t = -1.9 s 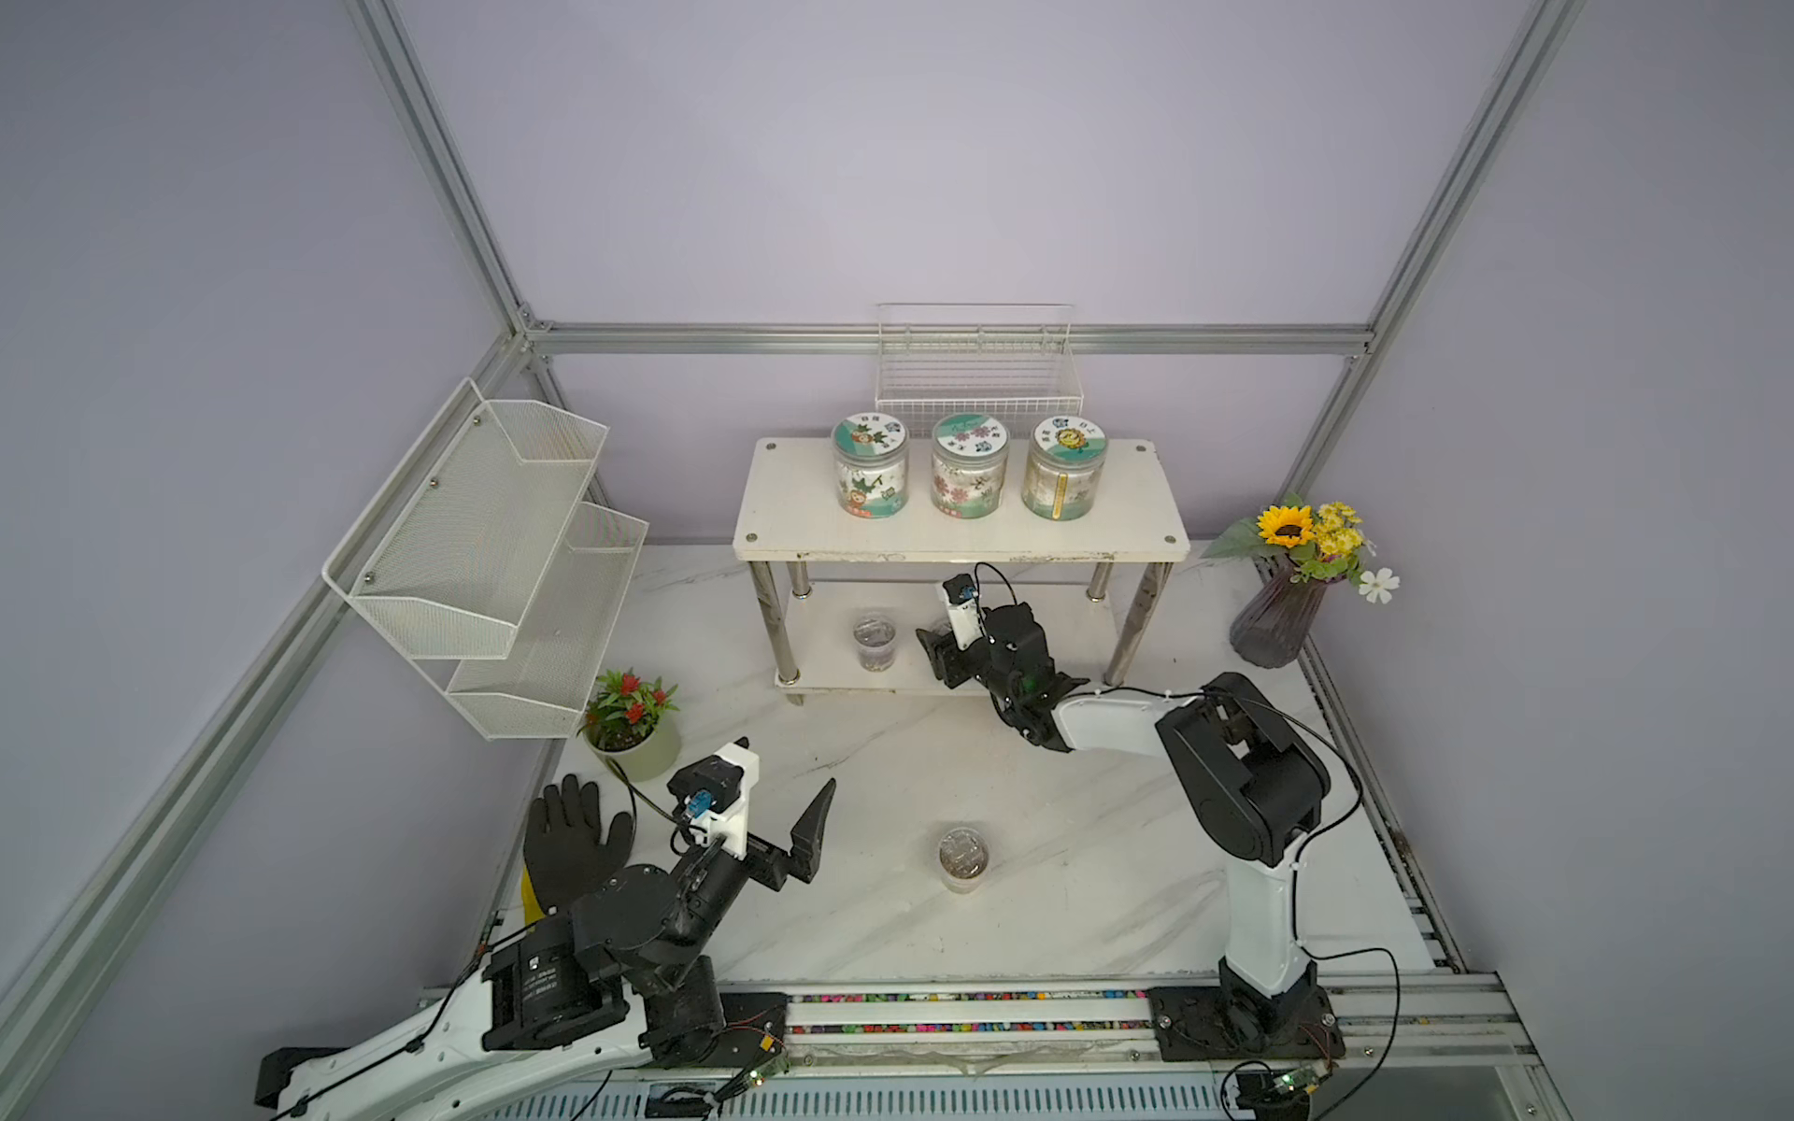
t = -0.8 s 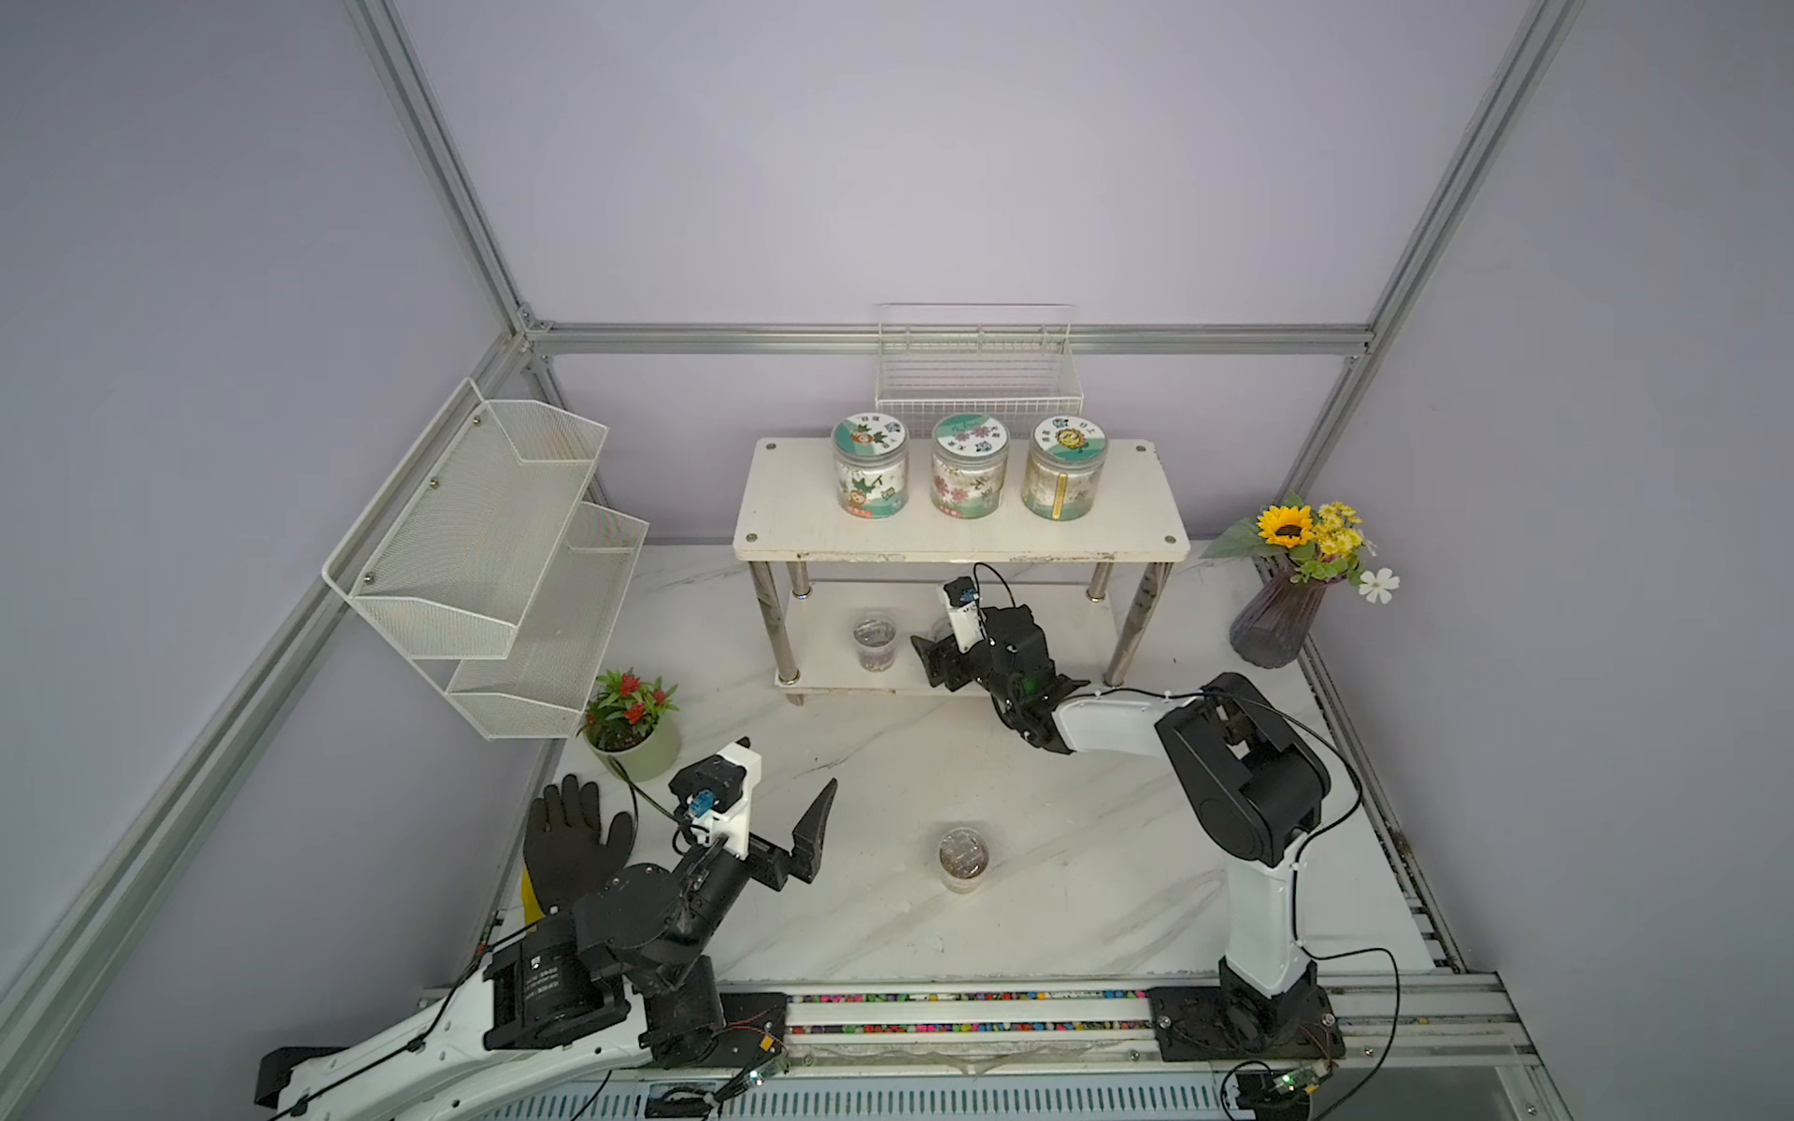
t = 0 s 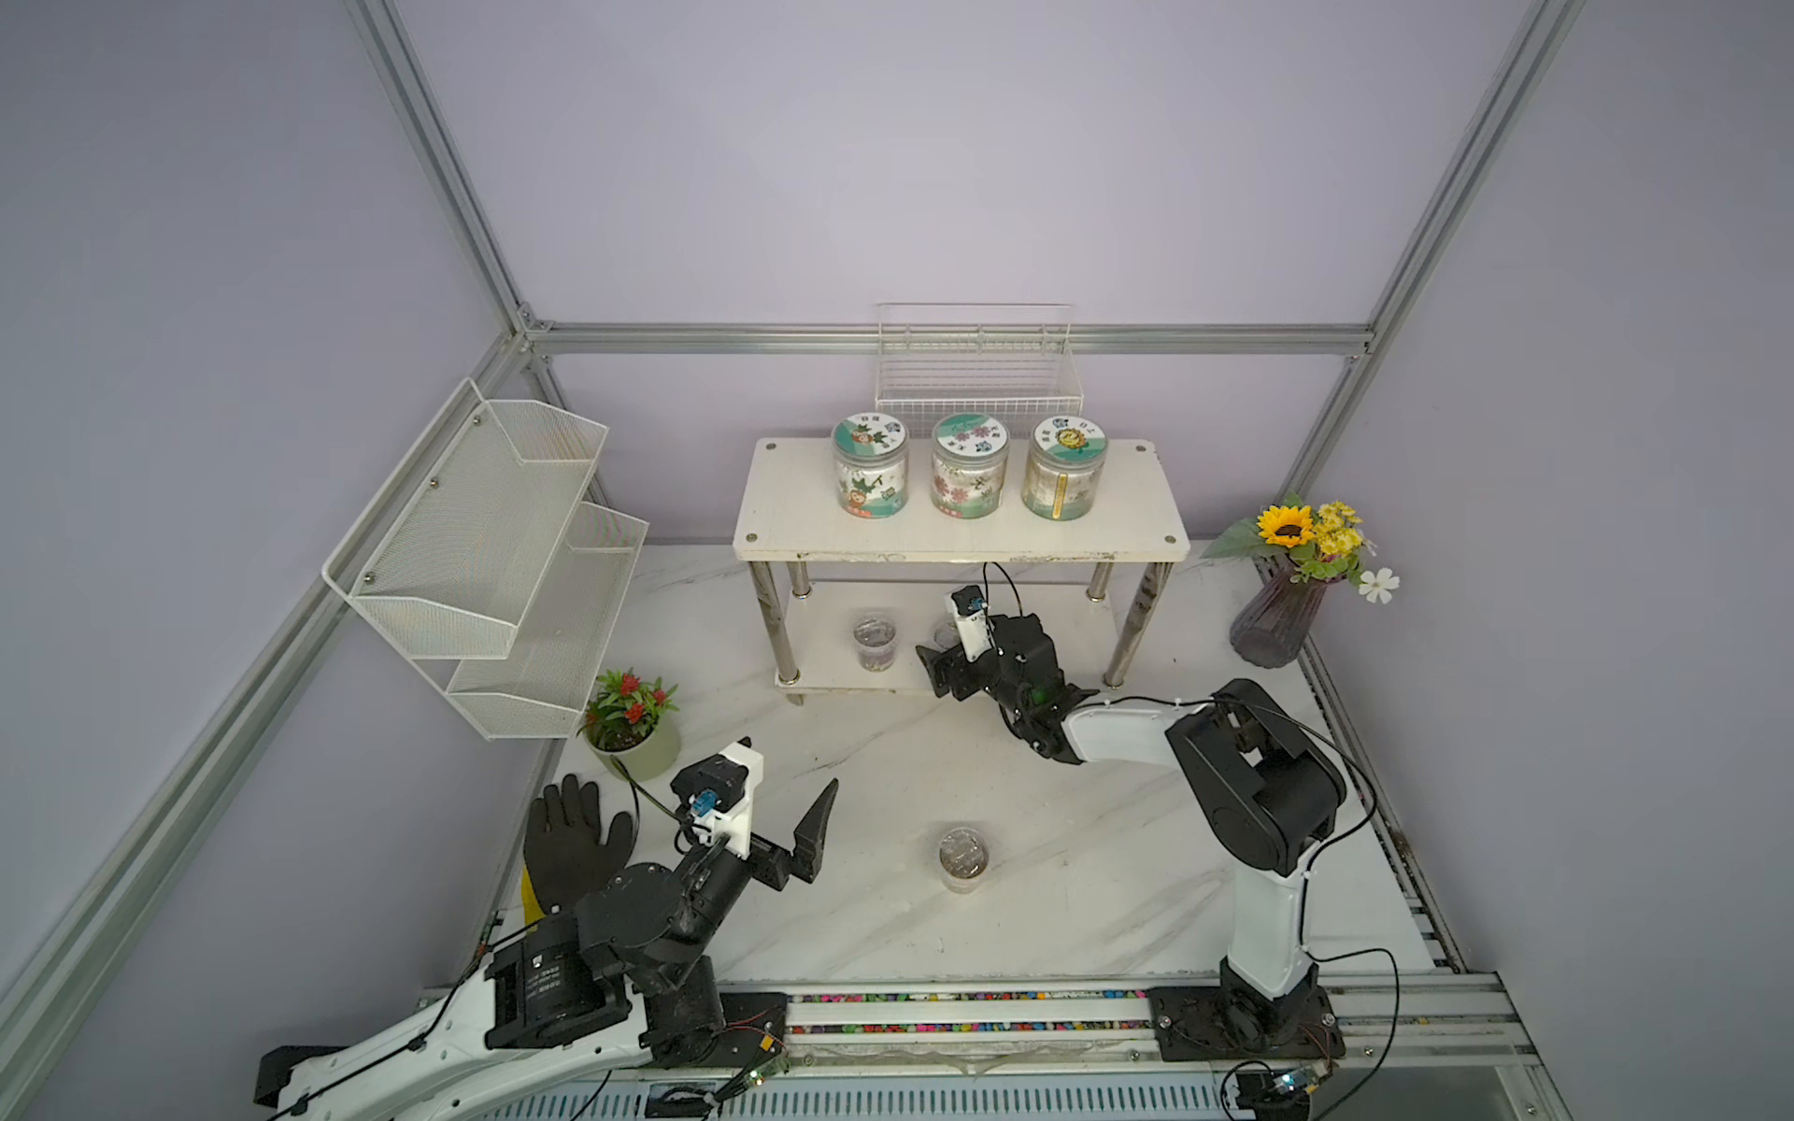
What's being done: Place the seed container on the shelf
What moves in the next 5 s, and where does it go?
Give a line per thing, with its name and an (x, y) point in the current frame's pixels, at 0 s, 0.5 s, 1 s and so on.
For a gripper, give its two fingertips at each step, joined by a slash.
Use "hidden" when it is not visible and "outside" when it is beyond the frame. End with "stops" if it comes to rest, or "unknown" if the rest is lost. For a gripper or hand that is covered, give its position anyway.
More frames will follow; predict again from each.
robot's left gripper: (756, 741)/(839, 782) (756, 741)/(839, 782) (756, 741)/(839, 782) (756, 741)/(839, 782) (757, 741)/(840, 783) (784, 748)/(861, 796) (819, 765)/(889, 814) (851, 800)/(915, 852) (883, 850)/(940, 913) (902, 853)/(962, 911) (907, 850)/(968, 905)
robot's right gripper: (918, 648)/(967, 620) (921, 651)/(974, 622) (930, 661)/(984, 633) (941, 672)/(995, 643) (963, 691)/(1018, 662) (973, 740)/(1031, 712) (1018, 770)/(1078, 753) (1030, 785)/(1090, 772) stops

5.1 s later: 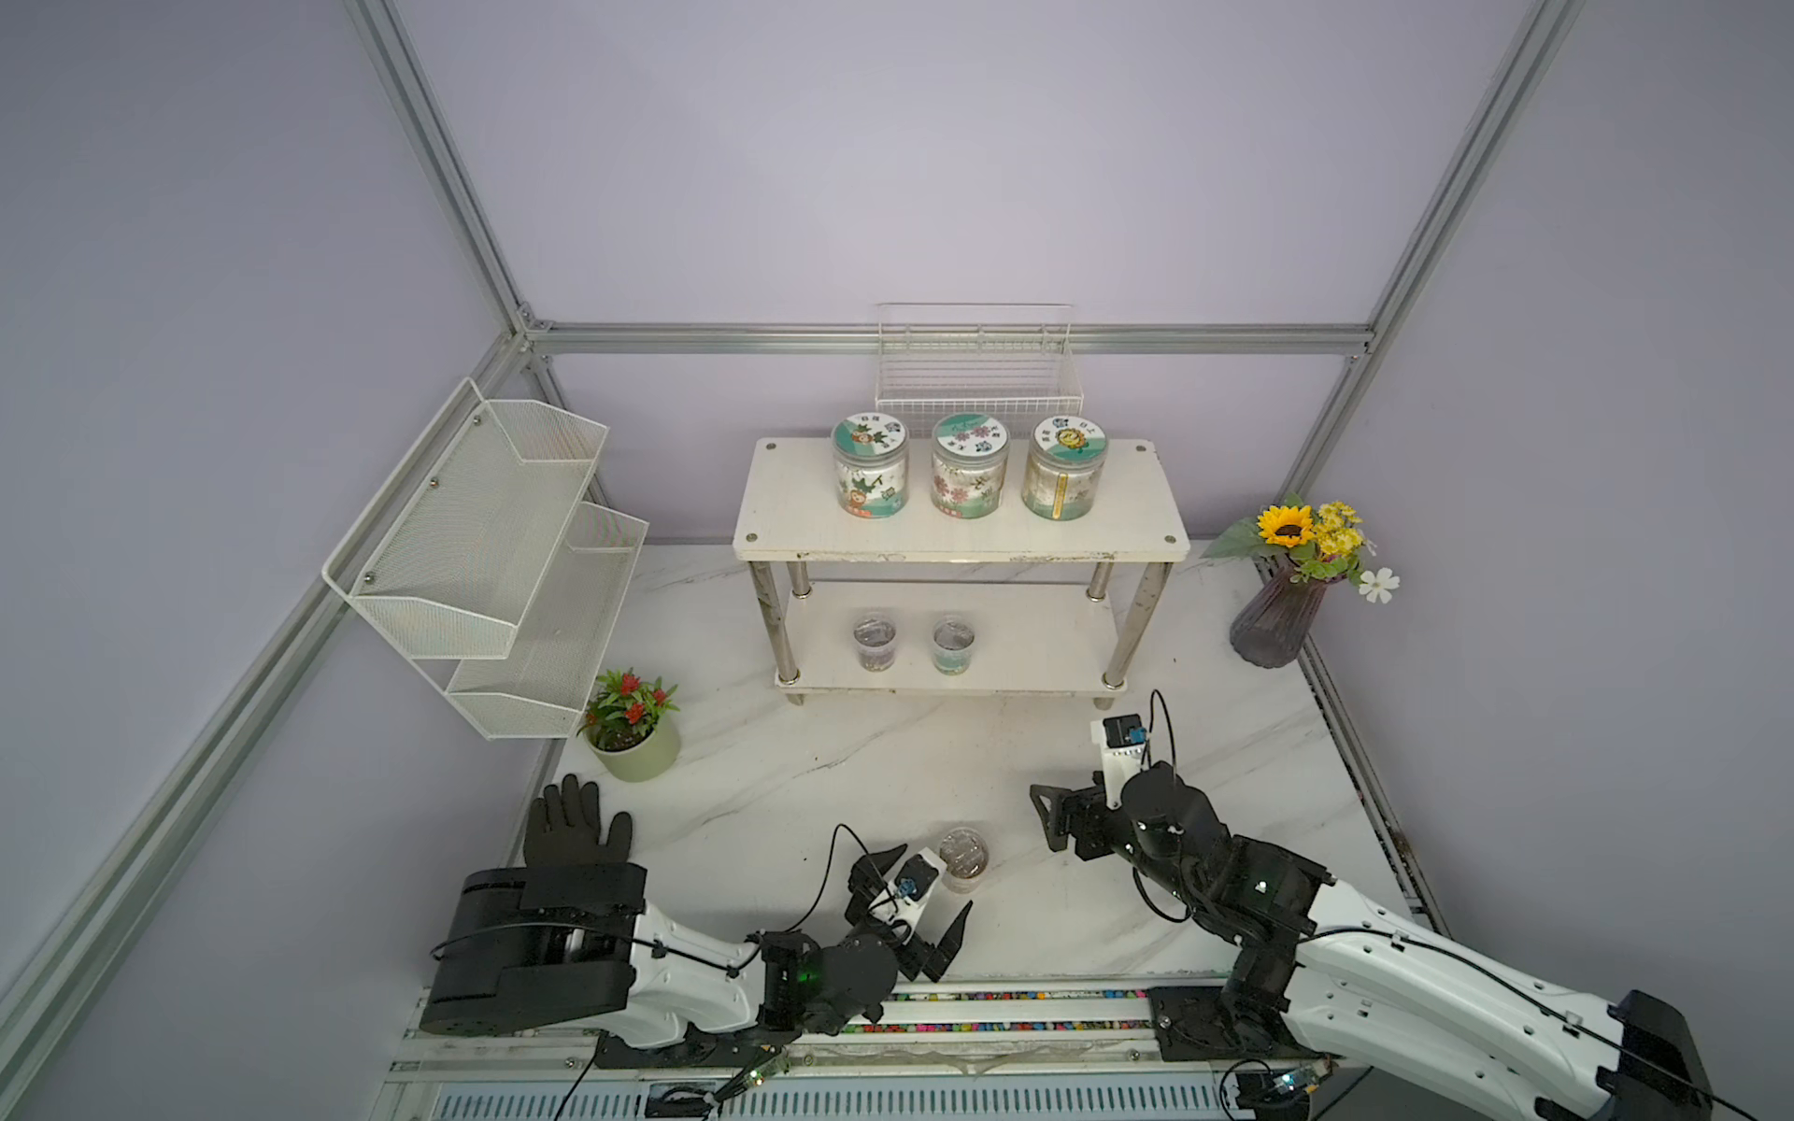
robot's left gripper: (908, 848)/(969, 903) (914, 850)/(971, 906) (925, 845)/(982, 897) (928, 838)/(985, 888) (933, 840)/(986, 887) (938, 835)/(988, 881) (946, 840)/(988, 880) (938, 846)/(973, 882) (934, 844)/(980, 895) (936, 834)/(976, 874) (943, 848)/(970, 880)

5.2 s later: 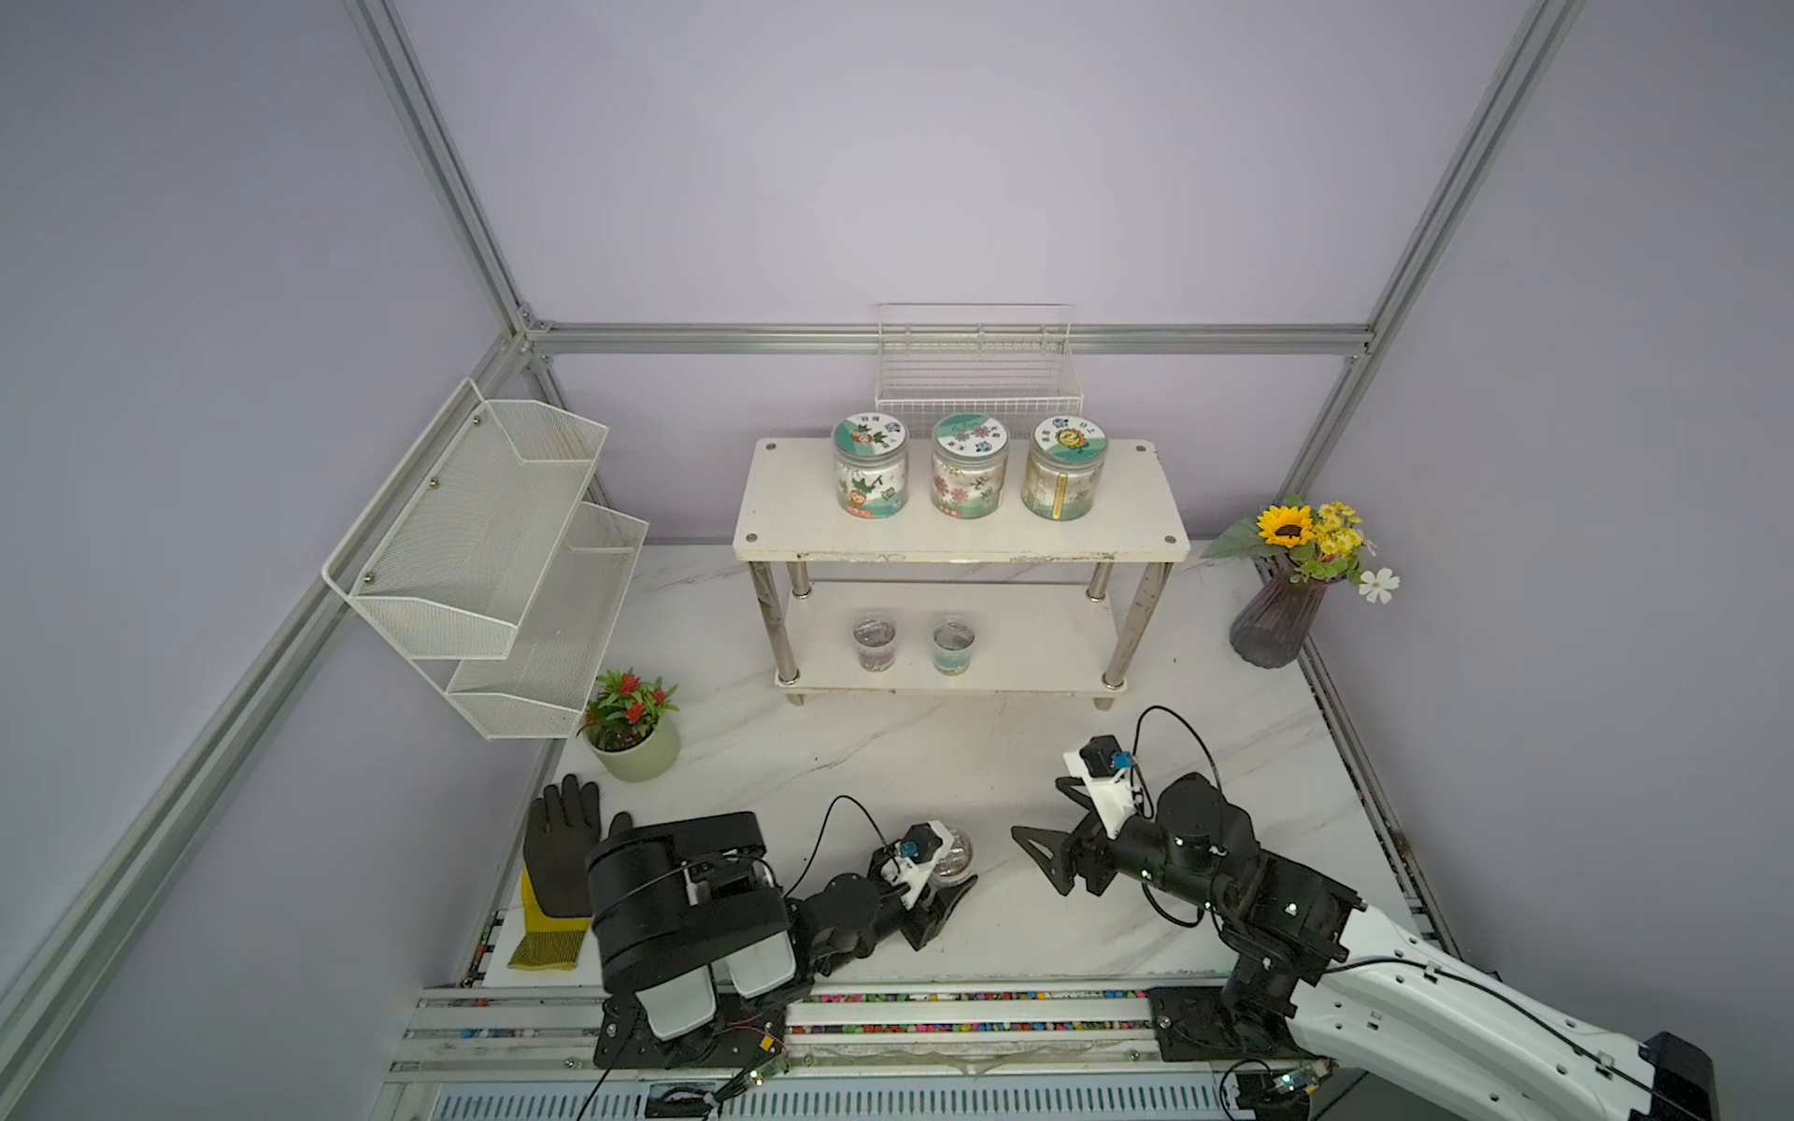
small clear seed cup with reddish contents: (947, 852) (947, 860) (946, 875) stops
robot's left gripper: (947, 846)/(974, 879) (948, 847)/(972, 888) (939, 865)/(962, 909) (946, 874)/(967, 920) stops
robot's right gripper: (1013, 834)/(1055, 786) (1000, 897)/(1017, 819) (988, 925)/(992, 839) (979, 930)/(980, 844) (971, 933)/(968, 847) (967, 937)/(964, 853) (958, 931)/(954, 848) stops

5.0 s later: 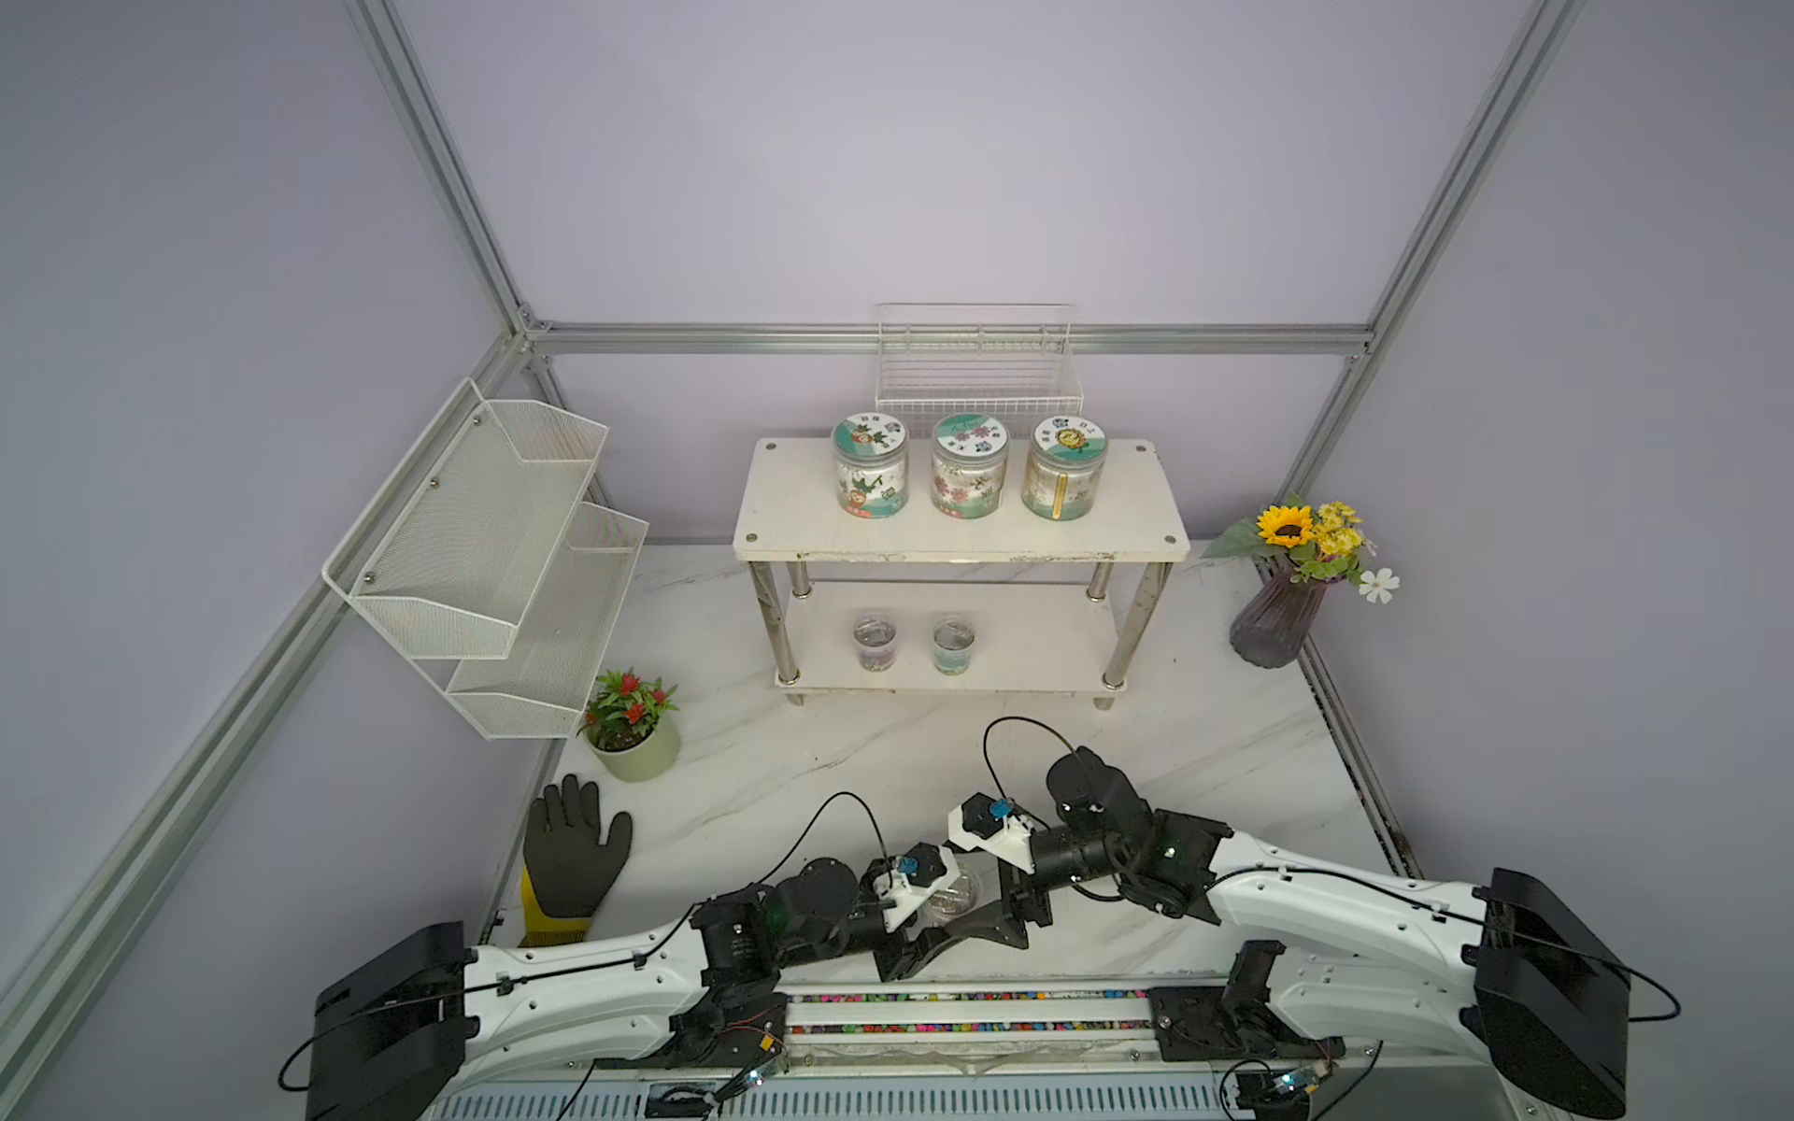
small clear seed cup with reddish contents: (950, 888) (950, 888) (950, 888) (951, 885) (955, 872) (961, 851) (970, 825) (983, 791) (995, 758) (1007, 726) (1019, 694)
robot's left gripper: (952, 883)/(970, 931) (951, 880)/(970, 933) (948, 870)/(974, 942) (941, 855)/(974, 934) (931, 856)/(968, 934) (919, 849)/(961, 923) (884, 817)/(938, 880) (820, 795)/(890, 835) (800, 780)/(875, 812) stops
robot's right gripper: (949, 932)/(945, 854) (950, 927)/(946, 867) (949, 923)/(947, 863) (950, 920)/(948, 860) (951, 909)/(954, 849) (954, 889)/(963, 830) (960, 856)/(978, 802) (966, 815)/(992, 768) (973, 777)/(1008, 738) (992, 739)/(1033, 710) (1002, 699)/(1047, 676)

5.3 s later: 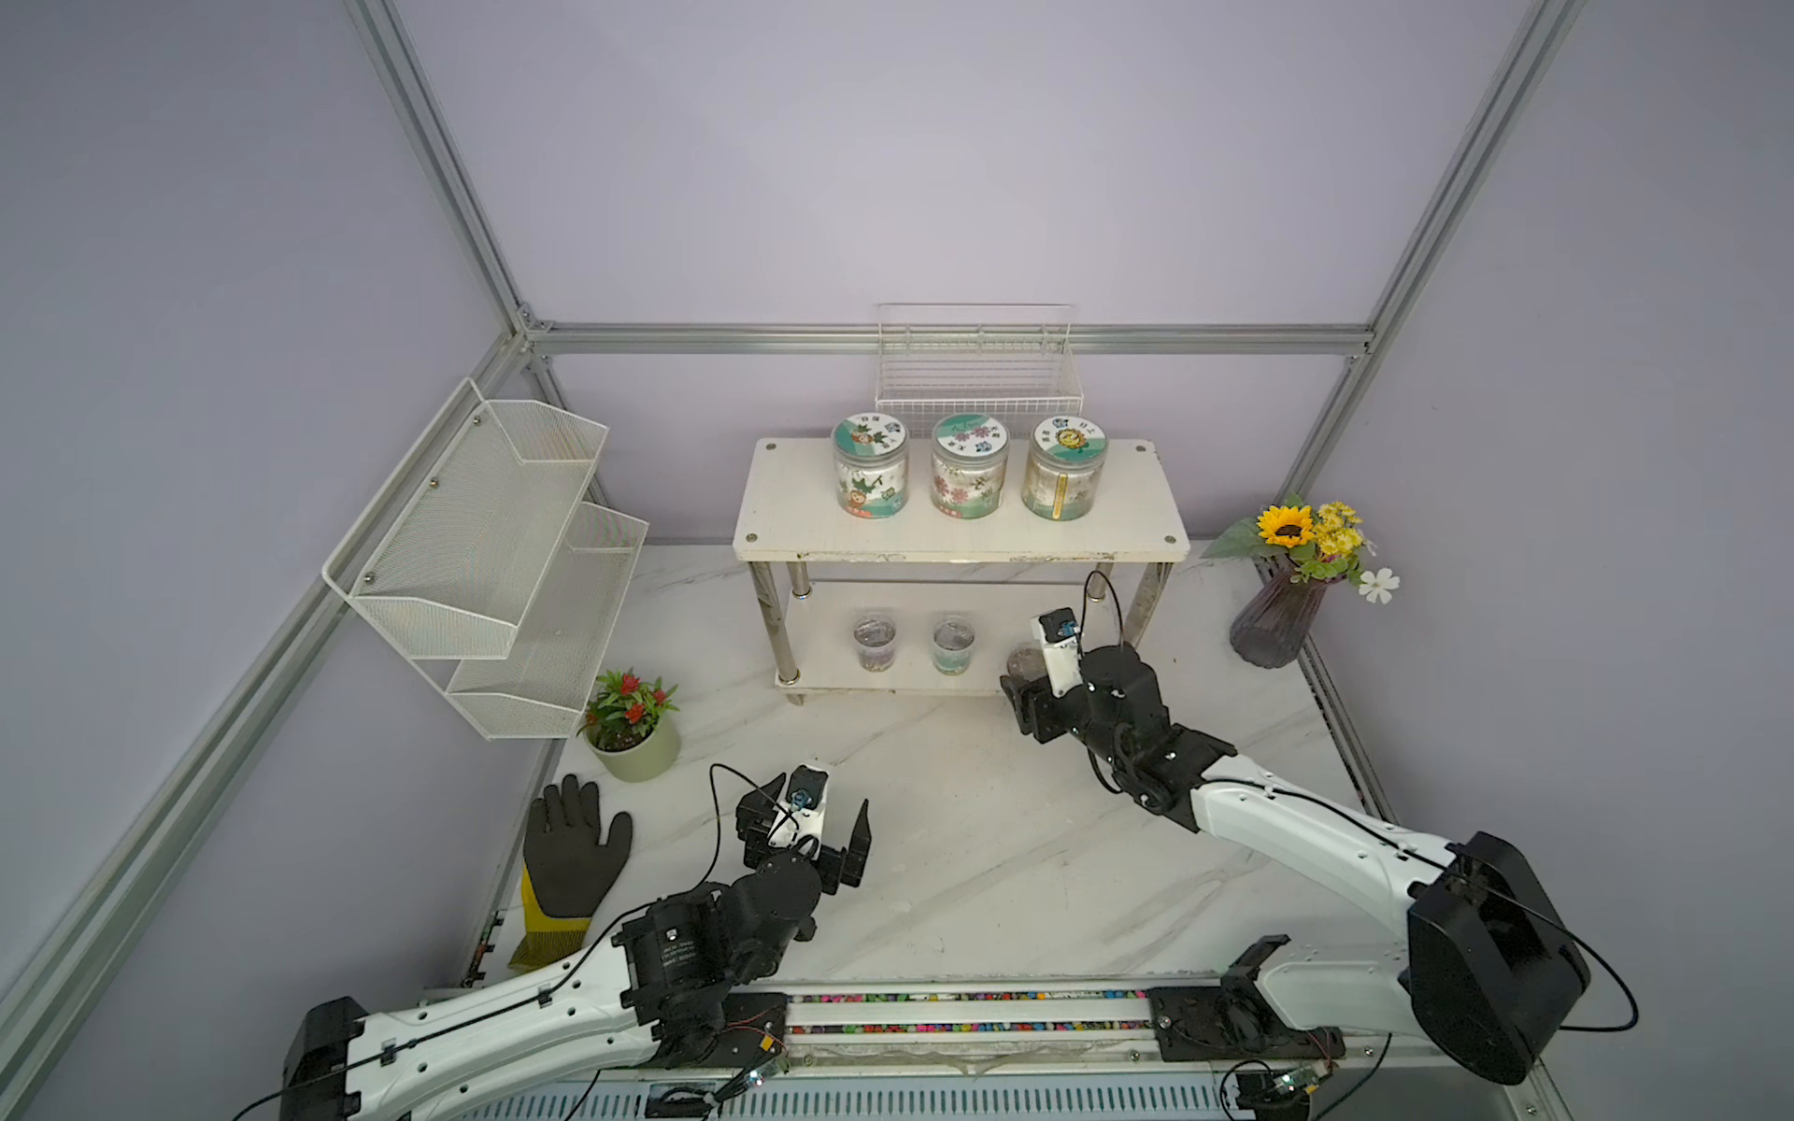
robot's right gripper: (1004, 678)/(1050, 659) (1004, 650)/(1050, 636) (1005, 645)/(1050, 633) (1002, 644)/(1046, 634) (997, 643)/(1041, 633) (997, 645)/(1040, 635) (997, 646)/(1041, 636) (999, 645)/(1042, 636) (994, 643)/(1044, 632) (995, 629)/(1056, 615) (1004, 681)/(1066, 662)

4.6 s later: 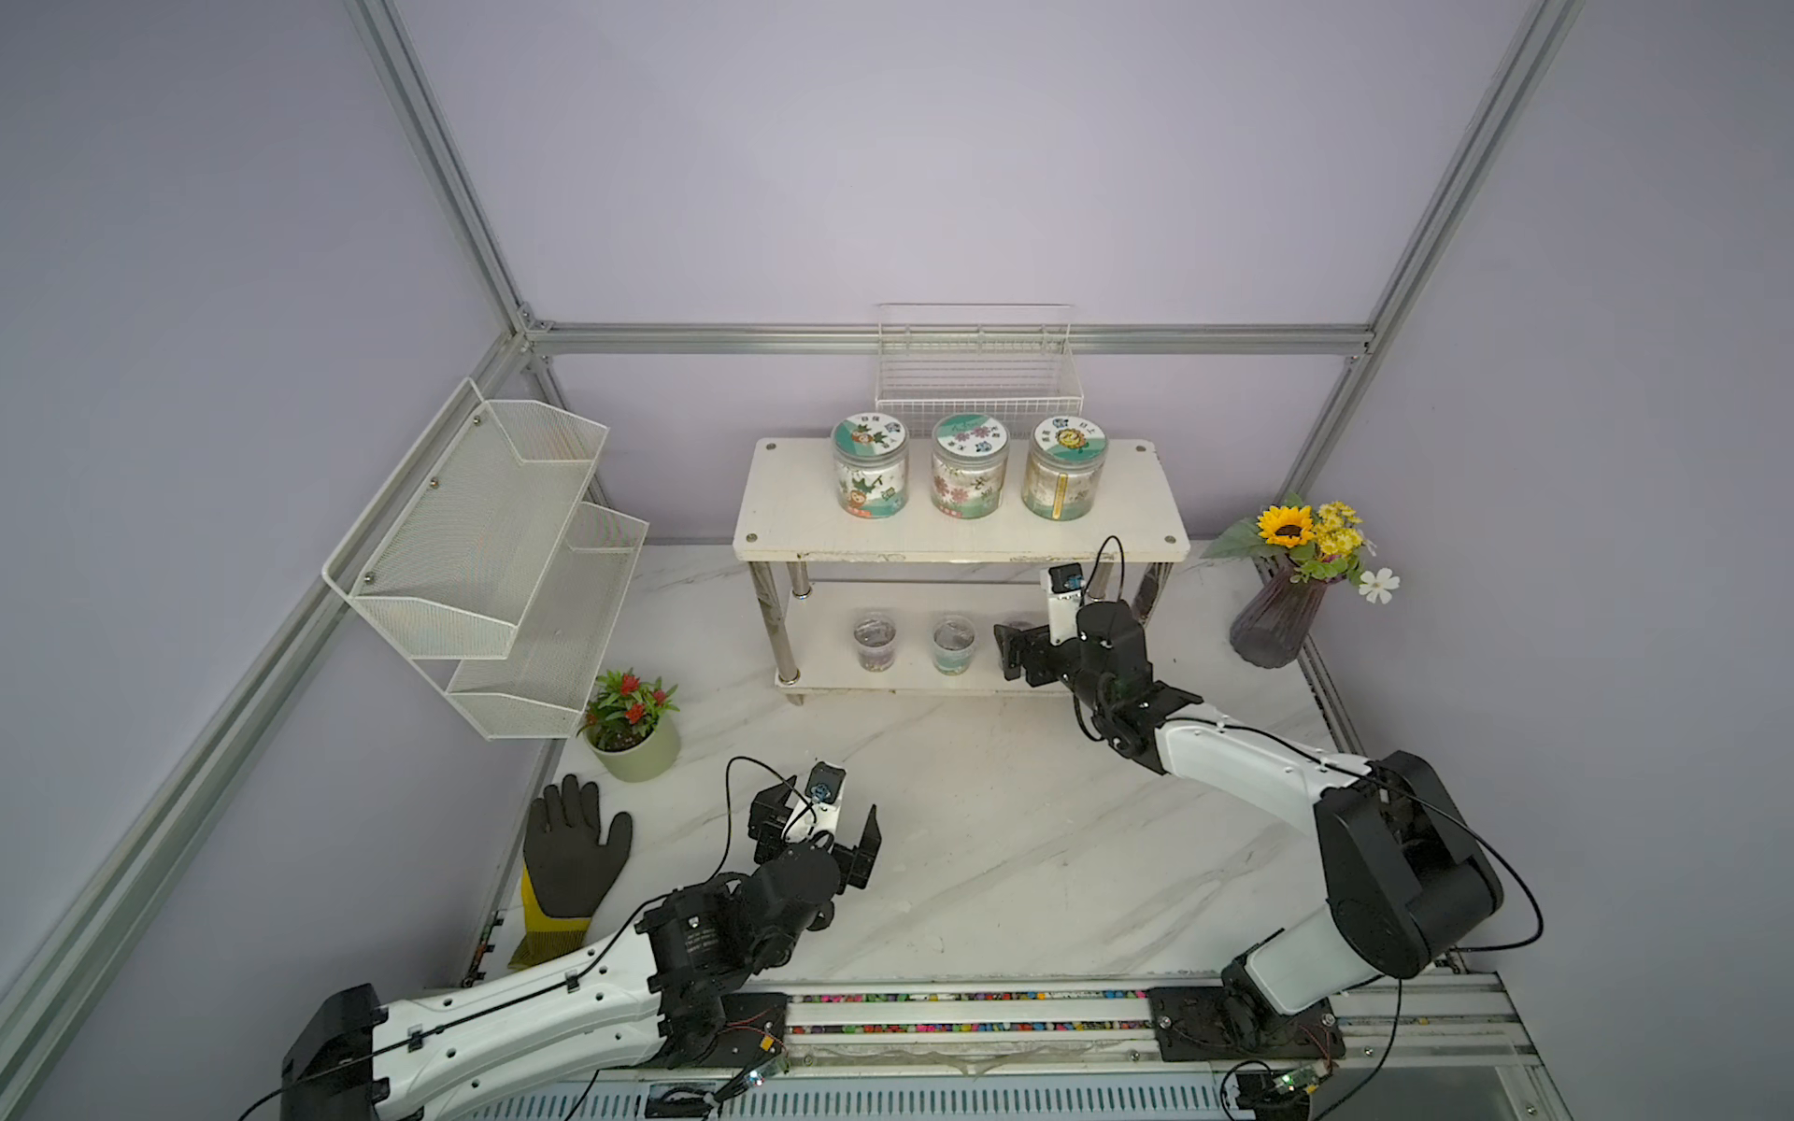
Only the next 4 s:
robot's left gripper: (798, 779)/(872, 807) (785, 760)/(864, 782) (714, 757)/(799, 756) (679, 761)/(758, 741) (671, 736)/(747, 709) (636, 731)/(711, 699) (649, 718)/(720, 695) (665, 690)/(736, 677) (670, 691)/(740, 680)
robot's right gripper: (997, 628)/(1059, 613) (1003, 694)/(1065, 674) (1062, 733)/(1127, 732) (1114, 709)/(1192, 716) (1164, 686)/(1240, 704) (1182, 680)/(1254, 701) (1183, 661)/(1254, 680) (1179, 655)/(1248, 669) (1175, 657)/(1243, 670)

